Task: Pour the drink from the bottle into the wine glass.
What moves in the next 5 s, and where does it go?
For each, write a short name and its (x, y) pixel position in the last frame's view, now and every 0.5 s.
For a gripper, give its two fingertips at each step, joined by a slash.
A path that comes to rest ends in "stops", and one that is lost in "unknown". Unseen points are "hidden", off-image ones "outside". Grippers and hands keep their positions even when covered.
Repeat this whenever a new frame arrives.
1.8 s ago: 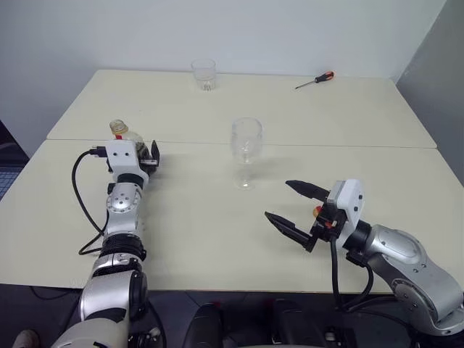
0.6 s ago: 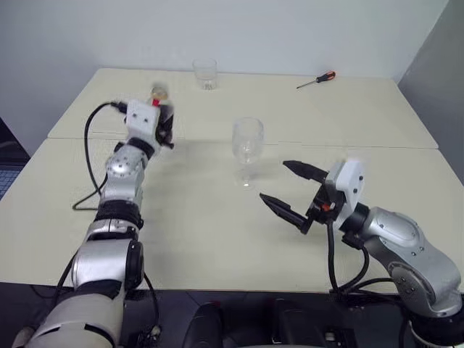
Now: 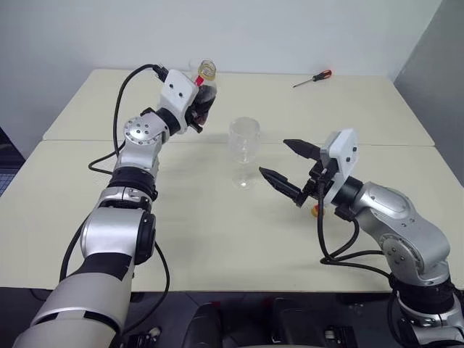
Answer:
plastic cola bottle: (202, 95) (215, 103) (213, 91) (210, 96) (208, 99) (208, 98) (206, 93) (206, 89) (207, 87) (206, 84) (206, 82)
left gripper: (193, 84)/(215, 94) (211, 87)/(225, 109) (214, 75)/(223, 101) (213, 83)/(217, 107) (214, 87)/(212, 111) (215, 88)/(211, 111) (218, 84)/(210, 107) (218, 80)/(209, 103) (219, 78)/(210, 102) (219, 76)/(209, 99) (218, 73)/(208, 96)
right gripper: (259, 167)/(283, 141) (254, 157)/(279, 130) (253, 142)/(281, 117) (253, 143)/(280, 119) (253, 145)/(279, 122) (254, 147)/(280, 125) stops

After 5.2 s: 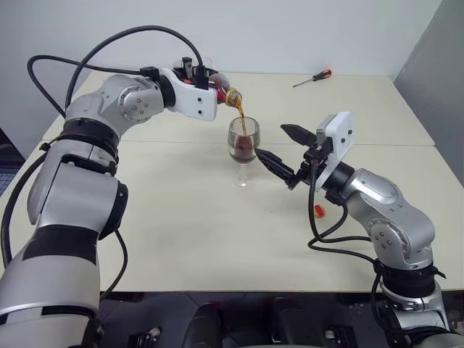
plastic cola bottle: (206, 80) (207, 80) (210, 78) (215, 75) (218, 65) (173, 73) (128, 133) (139, 141) stops
left gripper: (218, 72)/(208, 95) (219, 71)/(209, 94) (219, 68)/(213, 92) (219, 61)/(222, 86) (214, 49)/(230, 75) (162, 63)/(188, 71) (115, 129)/(139, 129) (126, 134)/(152, 136) (122, 138)/(159, 141) (126, 161)/(160, 166) (170, 182)/(201, 188)
right gripper: (254, 149)/(281, 126) (254, 149)/(280, 126) (254, 148)/(280, 125) (255, 148)/(281, 125) (256, 149)/(282, 125) (252, 190)/(273, 158) (249, 208)/(268, 173) (248, 202)/(268, 166) (248, 197)/(269, 163) (258, 200)/(279, 170) (293, 198)/(322, 182)

